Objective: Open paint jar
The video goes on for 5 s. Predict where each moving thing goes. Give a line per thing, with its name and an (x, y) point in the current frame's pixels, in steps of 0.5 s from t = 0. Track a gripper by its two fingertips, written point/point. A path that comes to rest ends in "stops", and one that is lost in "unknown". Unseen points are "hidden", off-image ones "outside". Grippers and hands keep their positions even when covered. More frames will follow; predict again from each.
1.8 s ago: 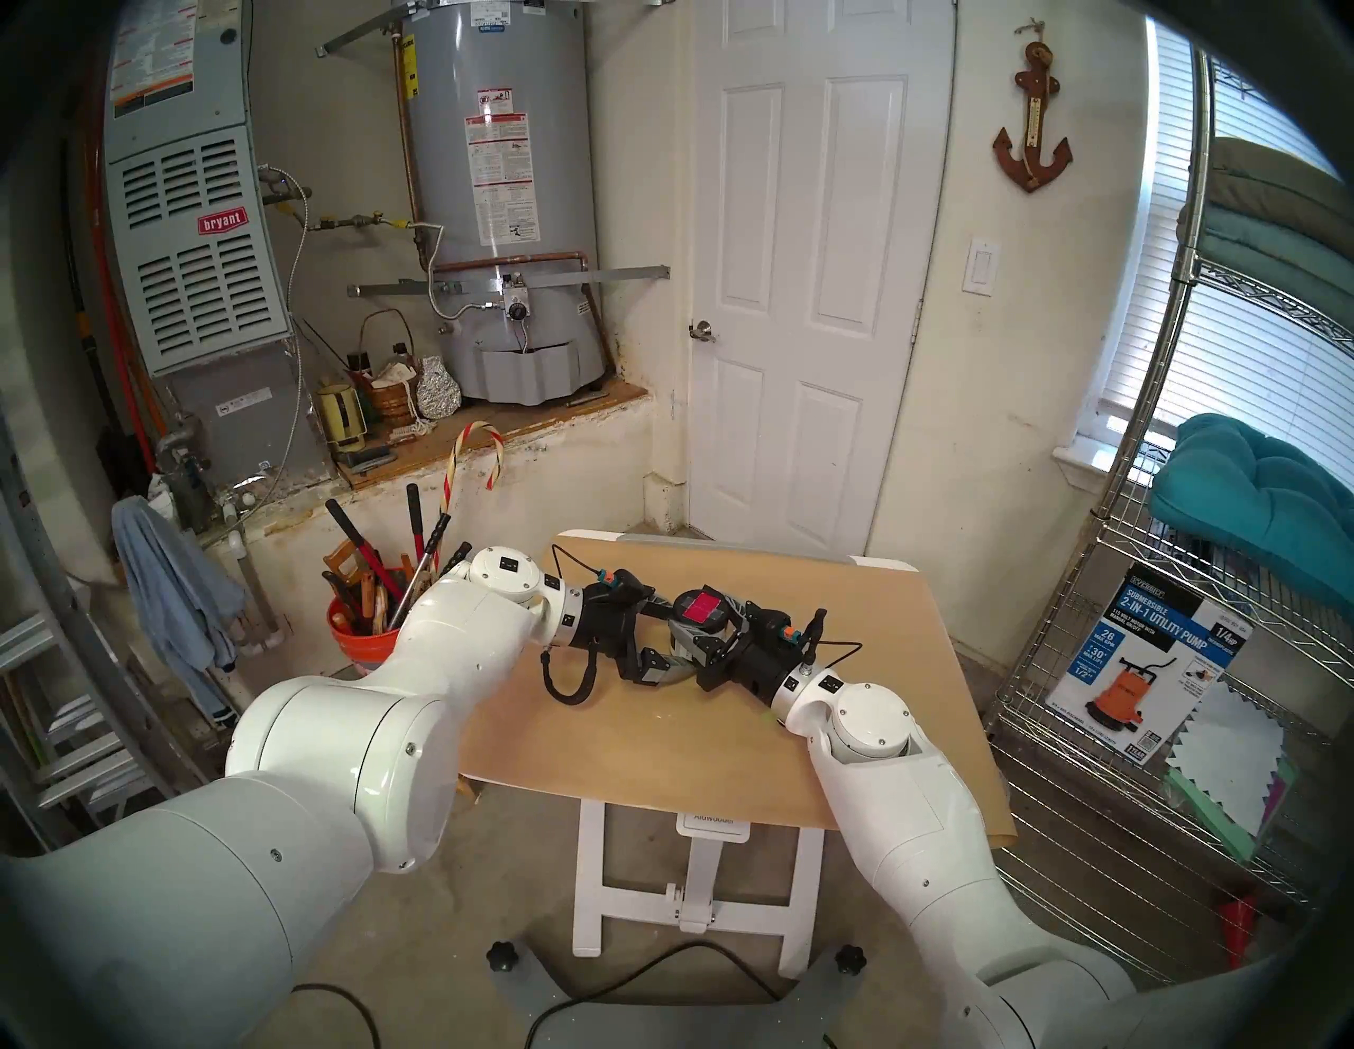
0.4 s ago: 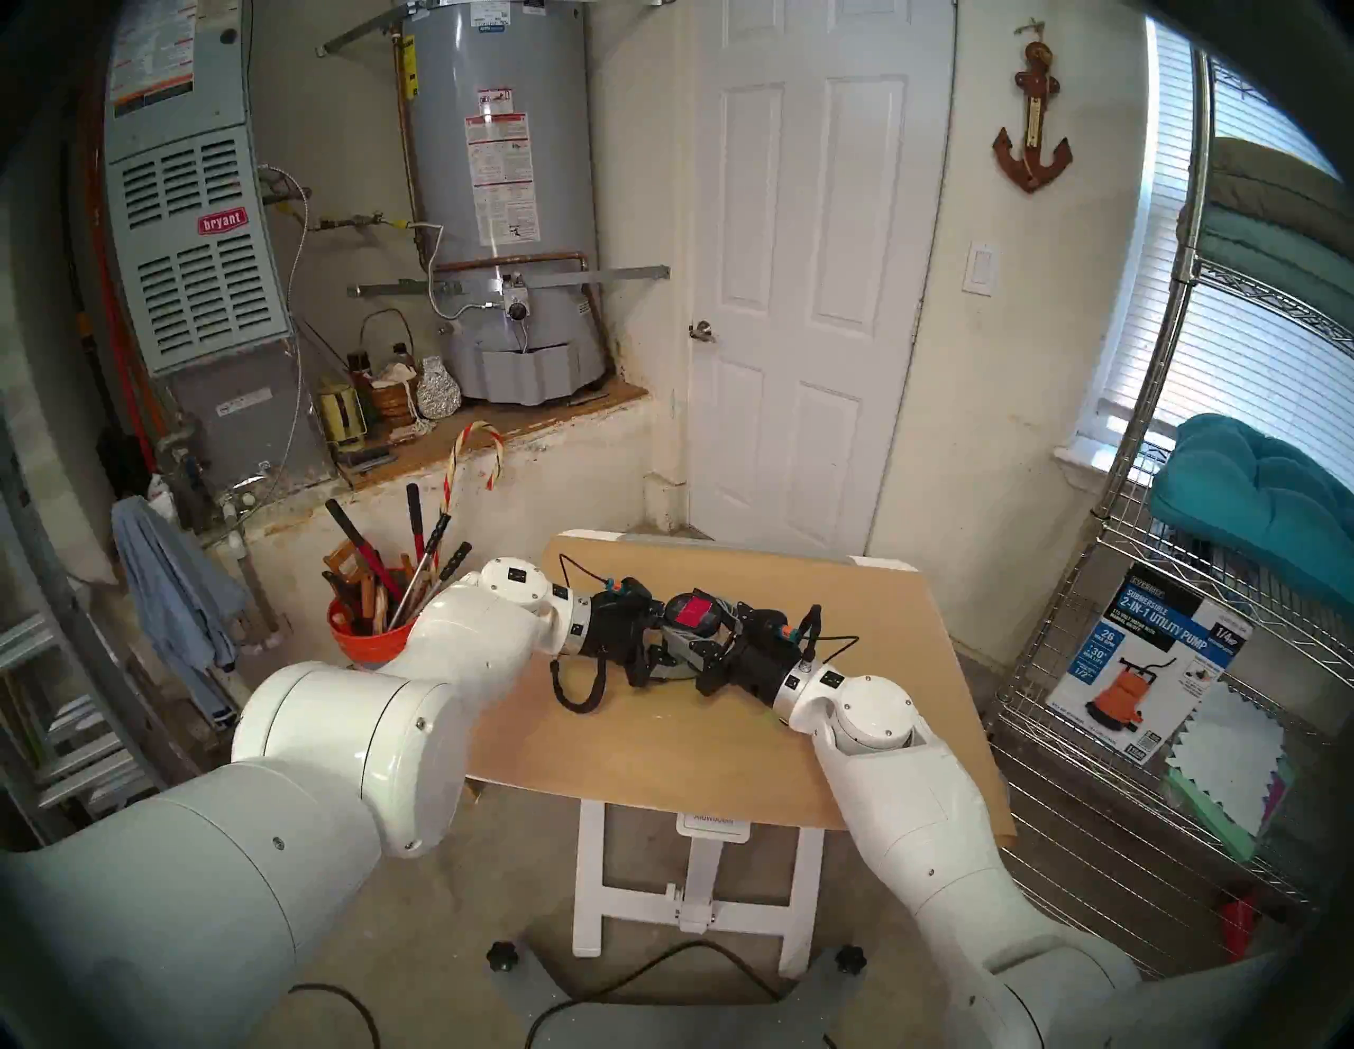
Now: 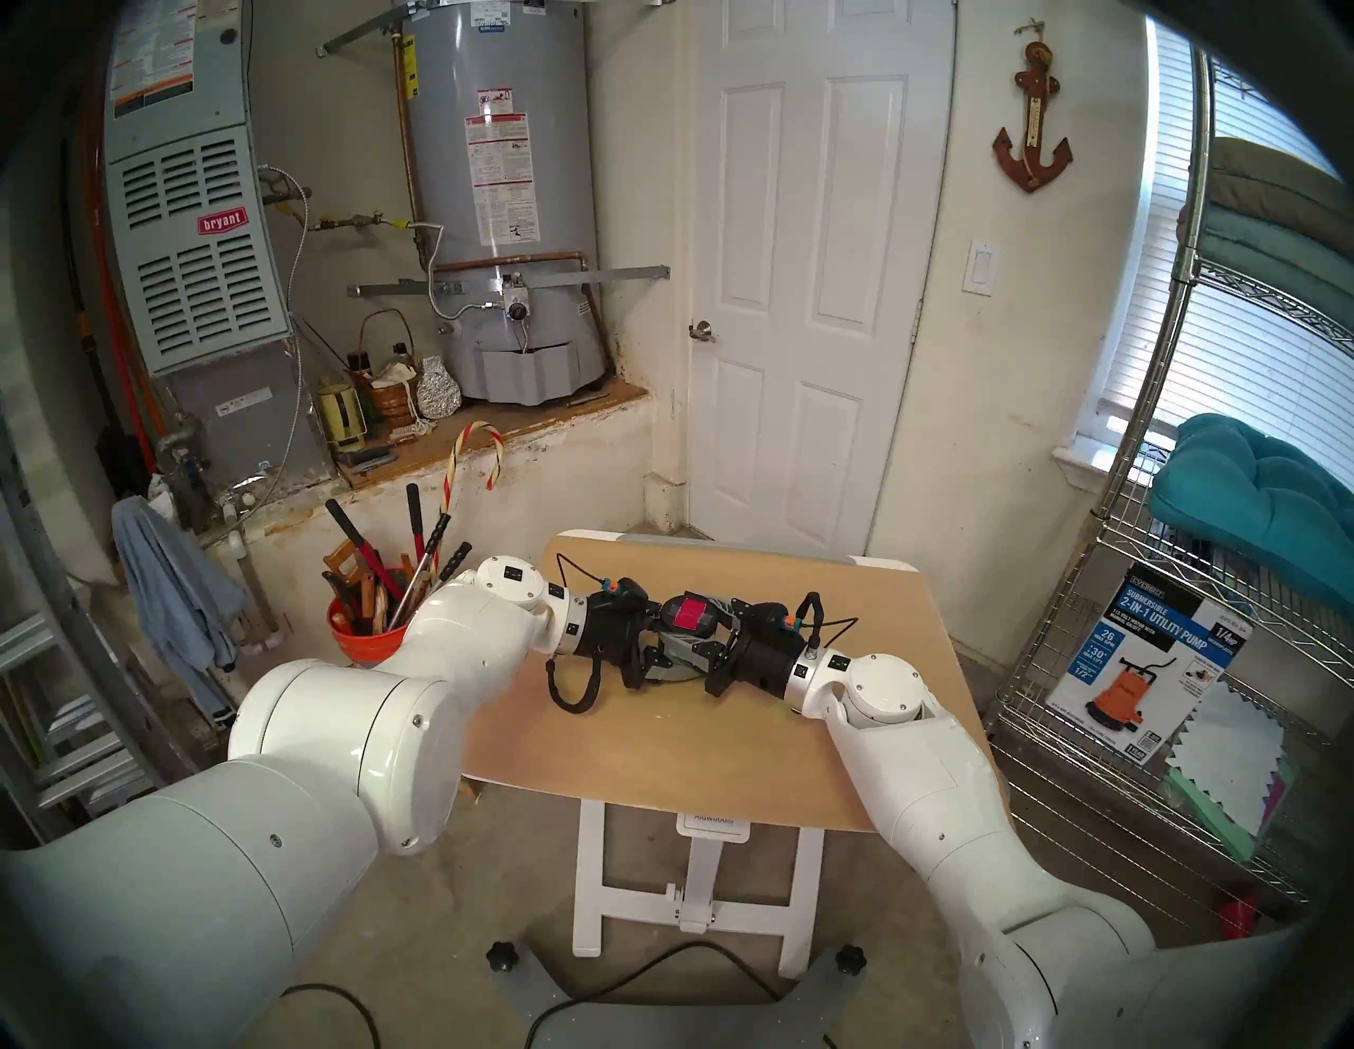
robot's right gripper: (683, 602)/(663, 624) (680, 604)/(664, 627) (677, 601)/(664, 627) (674, 605)/(663, 633) (678, 593)/(662, 631) (718, 558)/(688, 586) (717, 587)/(682, 611) (716, 601)/(678, 625) (712, 597)/(673, 621) (699, 597)/(658, 626) (699, 595)/(655, 626)

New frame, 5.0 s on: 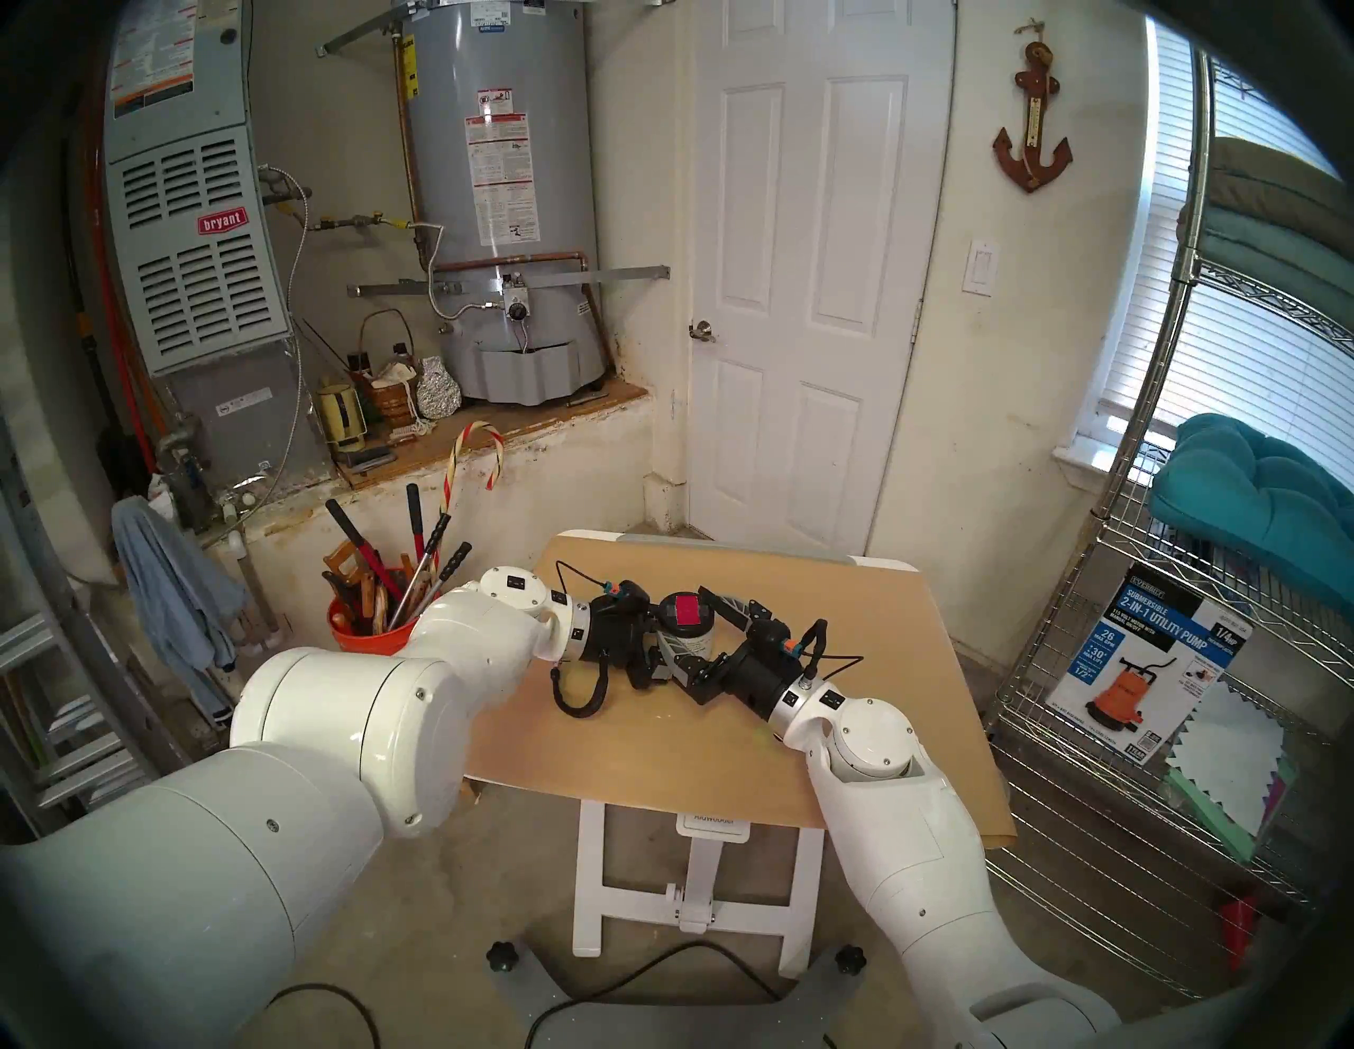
robot's right gripper: (699, 595)/(655, 626) (693, 597)/(650, 627) (686, 583)/(644, 614) (679, 588)/(651, 609) (685, 590)/(646, 621) (677, 596)/(653, 619) (672, 602)/(657, 628) (666, 610)/(658, 639) (661, 617)/(660, 649) stops

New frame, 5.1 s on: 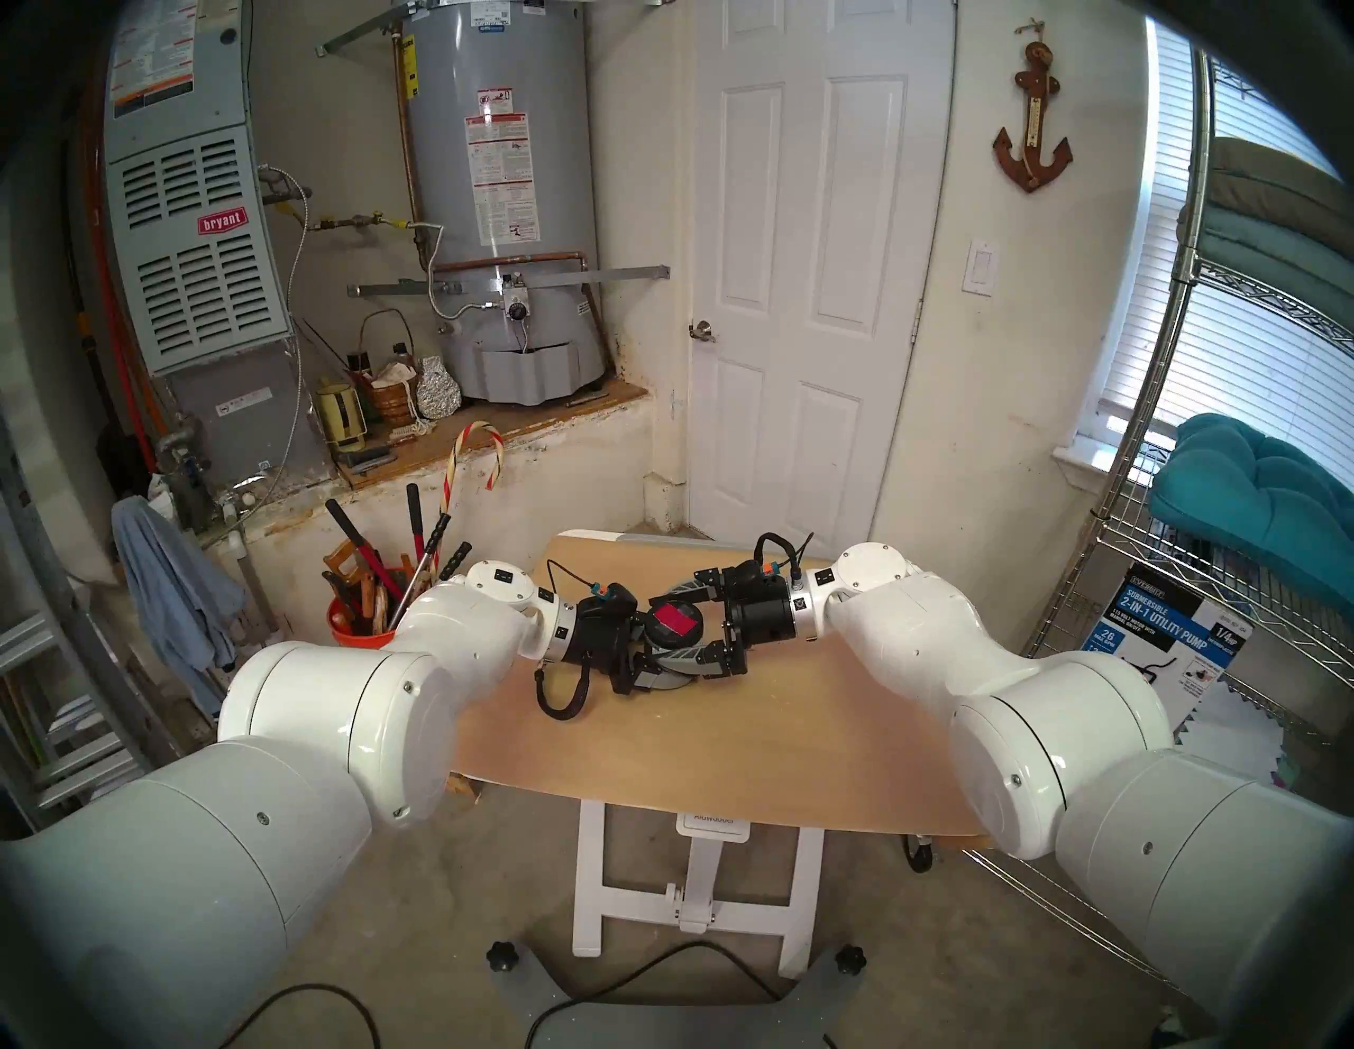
robot's right gripper: (654, 614)/(654, 645) (660, 589)/(654, 636) (702, 554)/(688, 586) (719, 565)/(697, 593) (703, 554)/(678, 585) (712, 537)/(685, 575) (703, 513)/(679, 558) (719, 526)/(700, 571) (727, 561)/(708, 601) (735, 567)/(712, 603) (734, 577)/(706, 612)

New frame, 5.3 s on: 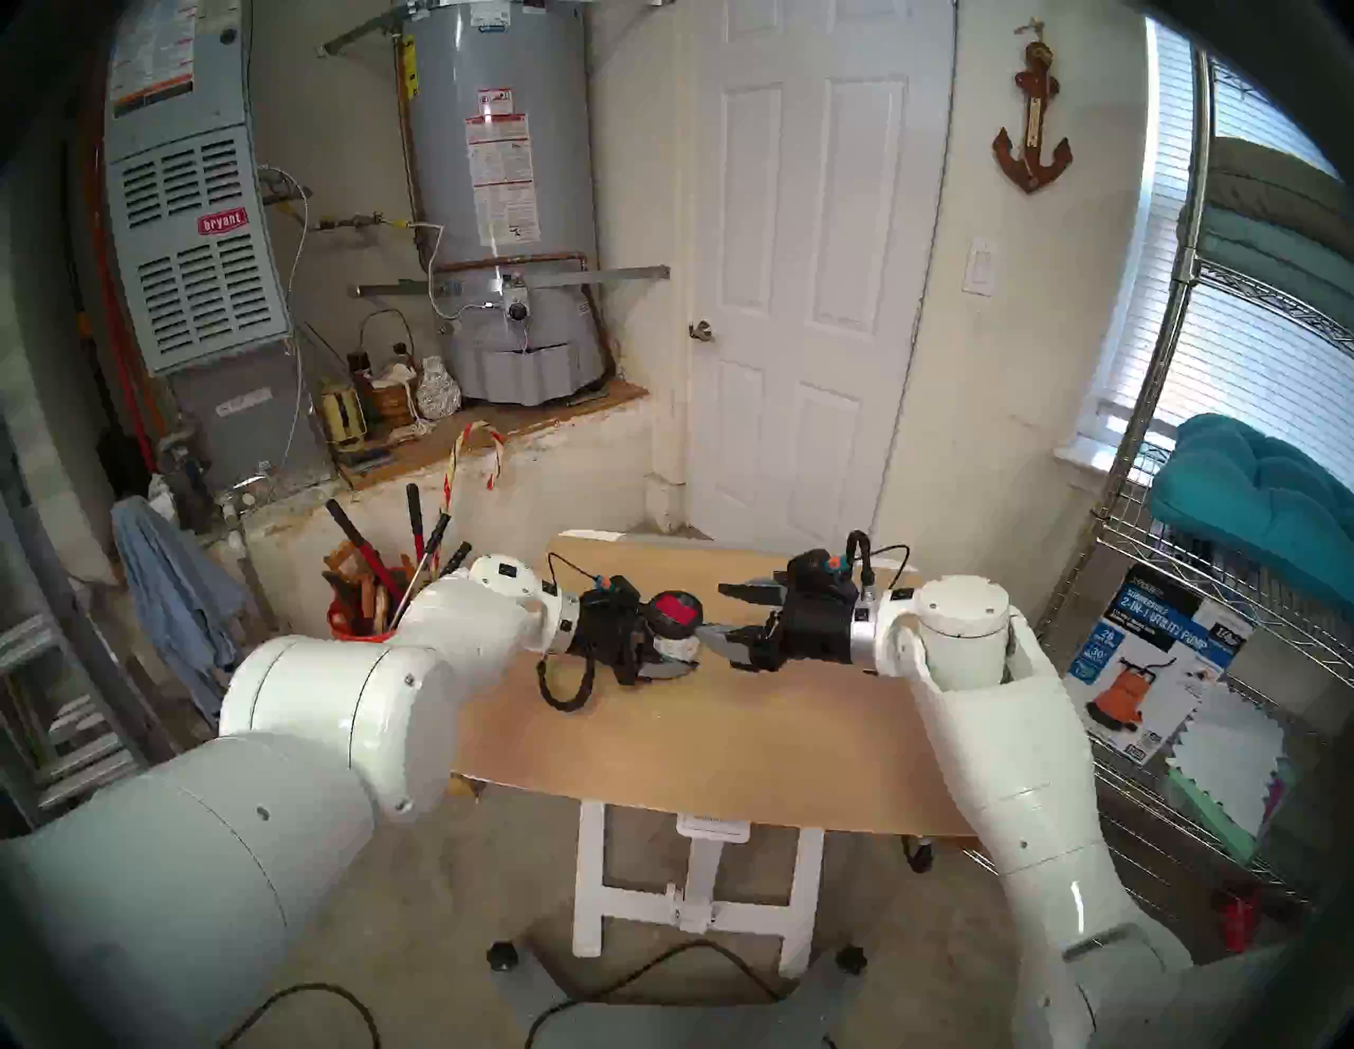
robot's right gripper: (721, 593)/(691, 629) (699, 603)/(663, 642) (692, 600)/(652, 637) (686, 597)/(645, 631) (685, 590)/(642, 623) (685, 596)/(643, 627) (689, 591)/(646, 620) (691, 591)/(648, 619) (689, 591)/(647, 620) (676, 596)/(653, 617) (677, 598)/(660, 621)

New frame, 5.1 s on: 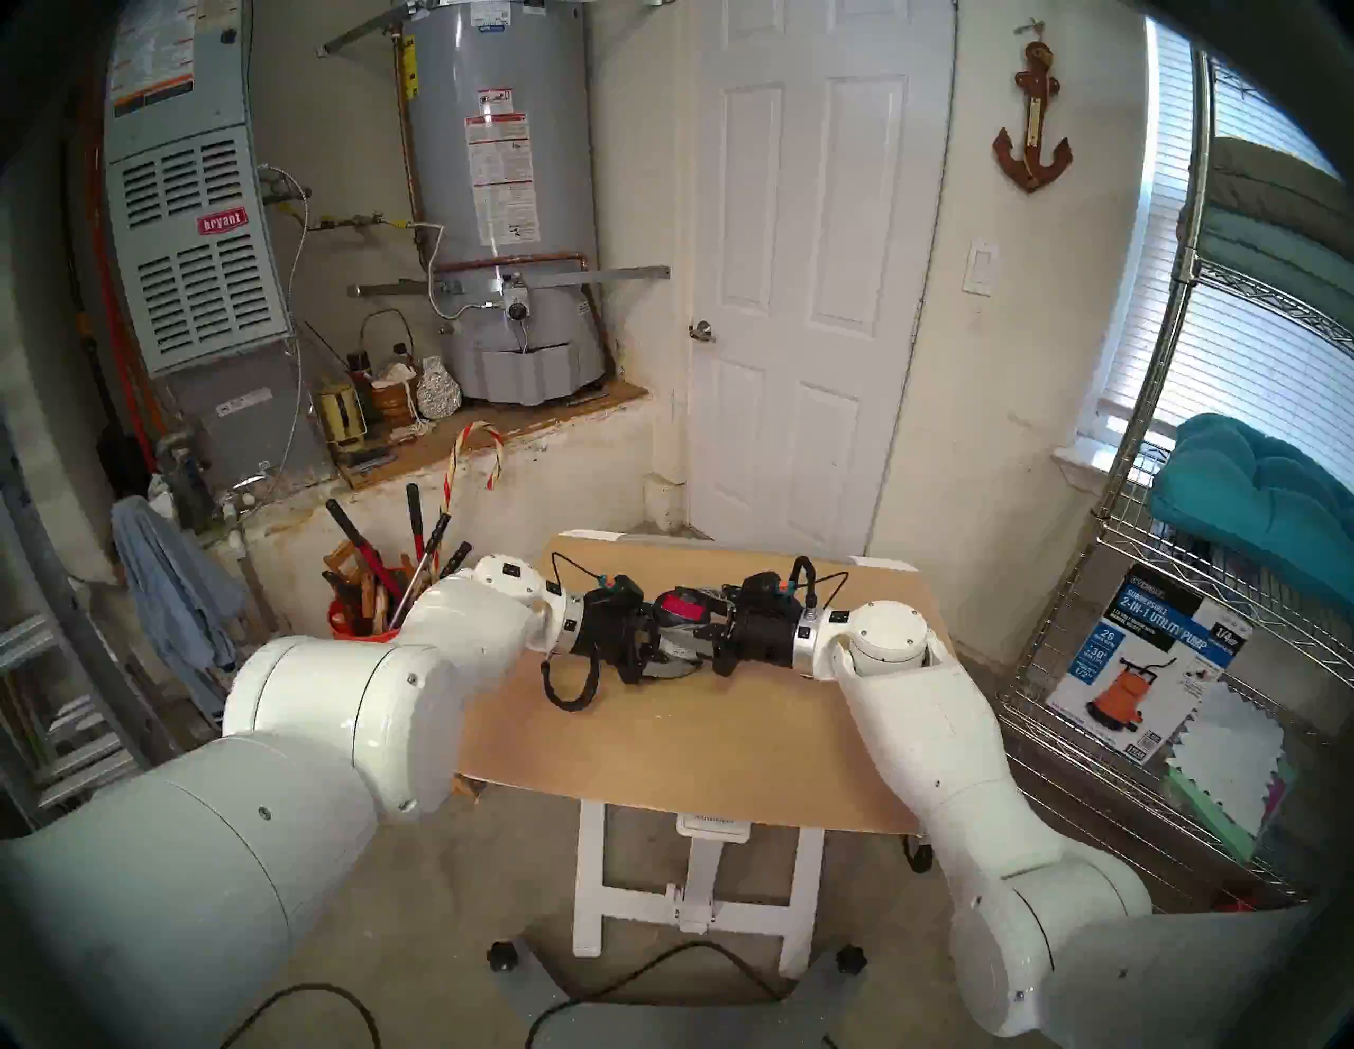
black lid with pink label: (681, 609) (676, 610) (670, 611) (668, 614) (680, 584) (723, 542) (753, 547) (763, 578) (772, 609) (779, 625) (780, 629)
robot's right gripper: (676, 598)/(660, 621) (667, 600)/(655, 623) (660, 603)/(653, 629) (651, 616)/(652, 644) (663, 580)/(662, 607) (715, 520)/(703, 540) (759, 548)/(744, 564) (771, 581)/(755, 596) (769, 600)/(752, 616) (774, 612)/(757, 629) (787, 607)/(756, 636)

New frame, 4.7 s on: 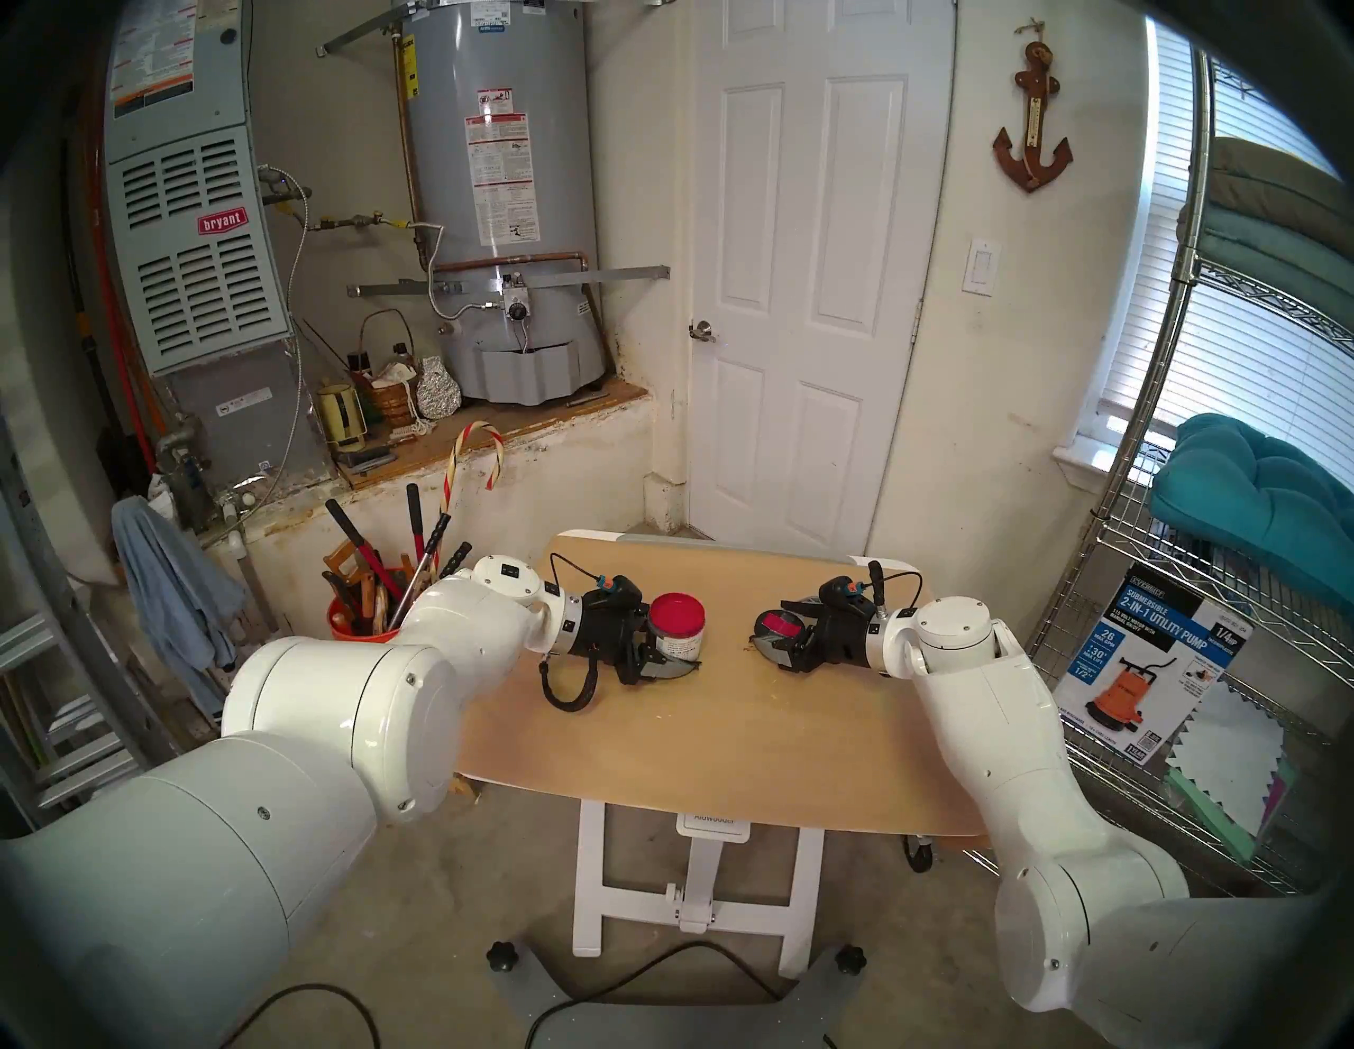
robot's left gripper: (684, 634)/(693, 661) (684, 634)/(693, 661) (684, 634)/(693, 661) (684, 635)/(693, 662) (678, 638)/(686, 664) (678, 639)/(685, 665) (680, 637)/(687, 663) (679, 631)/(690, 668) (675, 634)/(685, 673) (661, 642)/(667, 681) (651, 645)/(656, 685)
robot's right gripper: (778, 611)/(758, 630) (794, 596)/(760, 623) (799, 569)/(762, 590) stops

